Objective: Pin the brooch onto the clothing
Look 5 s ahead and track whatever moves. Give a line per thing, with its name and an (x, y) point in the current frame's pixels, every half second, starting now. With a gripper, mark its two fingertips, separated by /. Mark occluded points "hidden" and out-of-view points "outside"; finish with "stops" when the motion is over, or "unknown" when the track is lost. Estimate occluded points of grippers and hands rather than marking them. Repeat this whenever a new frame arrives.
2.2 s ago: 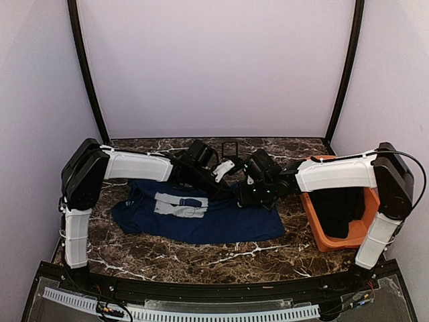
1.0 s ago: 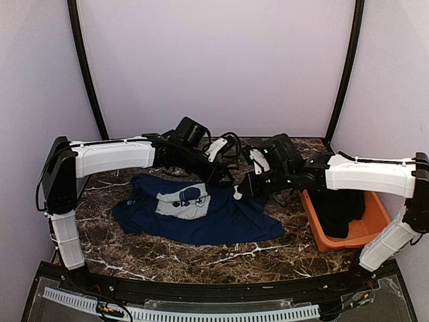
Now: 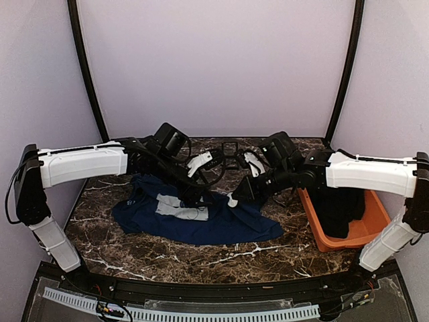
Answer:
round white brooch: (233, 199) (226, 201) (224, 202) stops
robot's left gripper: (209, 188)/(216, 204) (214, 186)/(220, 203) (217, 188)/(221, 203) (217, 190)/(219, 202) (217, 192)/(219, 203) stops
robot's right gripper: (233, 196)/(233, 196) (227, 198)/(227, 198) (224, 198)/(225, 198) stops

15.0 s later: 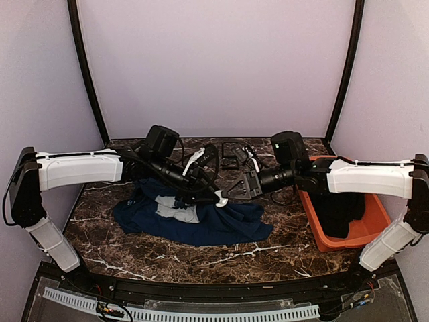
round white brooch: (221, 199) (221, 199) (222, 197) (223, 196) (223, 195) (223, 196) (235, 198) hidden (241, 207) stops
robot's left gripper: (219, 192)/(218, 200) (218, 192)/(218, 200) (218, 193)/(219, 198) (218, 191)/(219, 196) (216, 188)/(218, 197) (203, 168)/(210, 182) (171, 146)/(191, 158) (150, 184)/(172, 193) (146, 180)/(168, 187) (142, 169)/(164, 173) (141, 168)/(164, 171)
robot's right gripper: (223, 194)/(223, 194) (222, 194)/(223, 194) (223, 194)/(223, 194) (224, 192)/(224, 192) (224, 192)/(224, 192) (224, 193)/(224, 193) (236, 194)/(236, 194) (235, 211)/(248, 208) (236, 198)/(257, 190) (223, 153)/(244, 148) (220, 155)/(242, 151)

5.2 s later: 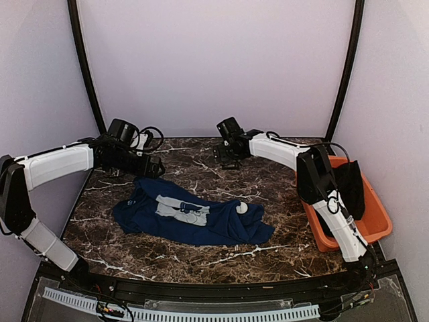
round white brooch: hidden hidden hidden hidden hidden hidden hidden (214, 164) (214, 162) (203, 170) (197, 175)
robot's left gripper: (142, 168)/(164, 171) (142, 167)/(164, 170) (142, 168)/(165, 170) (143, 167)/(165, 170) (142, 167)/(164, 169) (143, 168)/(165, 170) (146, 167)/(167, 168) (157, 160)/(172, 163) (178, 159)/(182, 171) (185, 166)/(183, 183) (186, 166)/(182, 181)
robot's right gripper: (219, 156)/(241, 152) (218, 160)/(237, 156) (217, 160)/(234, 157) (218, 163)/(235, 160) (222, 162)/(232, 160) (226, 163)/(235, 161) (228, 147)/(238, 145) (212, 163)/(216, 164) (214, 160)/(213, 166) (202, 167)/(199, 174) (196, 172)/(193, 179)

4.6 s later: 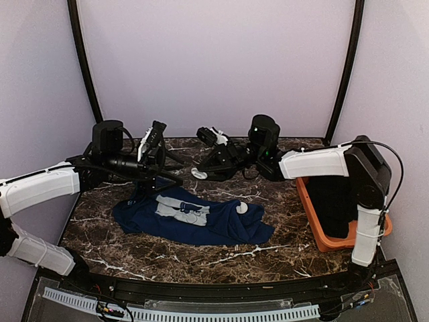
round white brooch: (199, 173) (196, 175) (194, 174) (192, 177) (192, 177) (192, 178) (193, 180) (195, 183) stops
robot's left gripper: (185, 165)/(182, 182) (187, 167)/(183, 181) (189, 172)/(185, 184) (190, 174)/(186, 184) (189, 176)/(187, 182) (189, 178)/(189, 180) (189, 179)/(189, 181) (192, 185)/(191, 187) (193, 187)/(193, 188) (193, 188)/(192, 189) (187, 171)/(186, 180)
robot's right gripper: (198, 170)/(196, 177) (195, 172)/(192, 180) (194, 171)/(191, 179) (192, 173)/(189, 181) (191, 173)/(188, 182) (191, 174)/(188, 183) (197, 160)/(199, 166) (209, 176)/(211, 170) (199, 186)/(200, 180) (197, 186)/(197, 185) (200, 188)/(200, 188)

